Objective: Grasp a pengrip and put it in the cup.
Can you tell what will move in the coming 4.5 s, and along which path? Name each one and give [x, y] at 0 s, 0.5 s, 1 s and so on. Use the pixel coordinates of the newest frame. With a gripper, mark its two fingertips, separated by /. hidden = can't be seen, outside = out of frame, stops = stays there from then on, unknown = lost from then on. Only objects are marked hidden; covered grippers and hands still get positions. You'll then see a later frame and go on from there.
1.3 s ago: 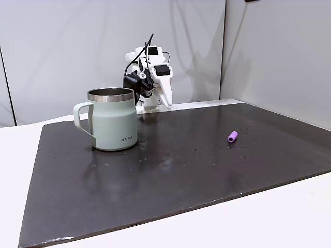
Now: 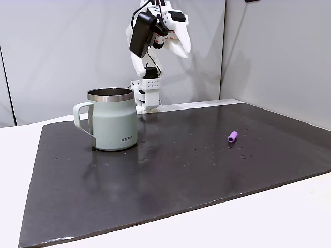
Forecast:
purple pen grip: [233, 137] [233, 137] [233, 137] [233, 137] [233, 137] [226, 136] [202, 96] [173, 62] [126, 52] [106, 60]
white robot gripper: [187, 57]/[189, 52] [204, 67]/[220, 53] [215, 96]/[235, 93] [226, 124]/[250, 127] [224, 135]/[247, 140] [224, 134]/[232, 138] [202, 94]/[210, 98] [175, 60]/[181, 63] [131, 52]/[133, 54] [111, 60]/[113, 63]

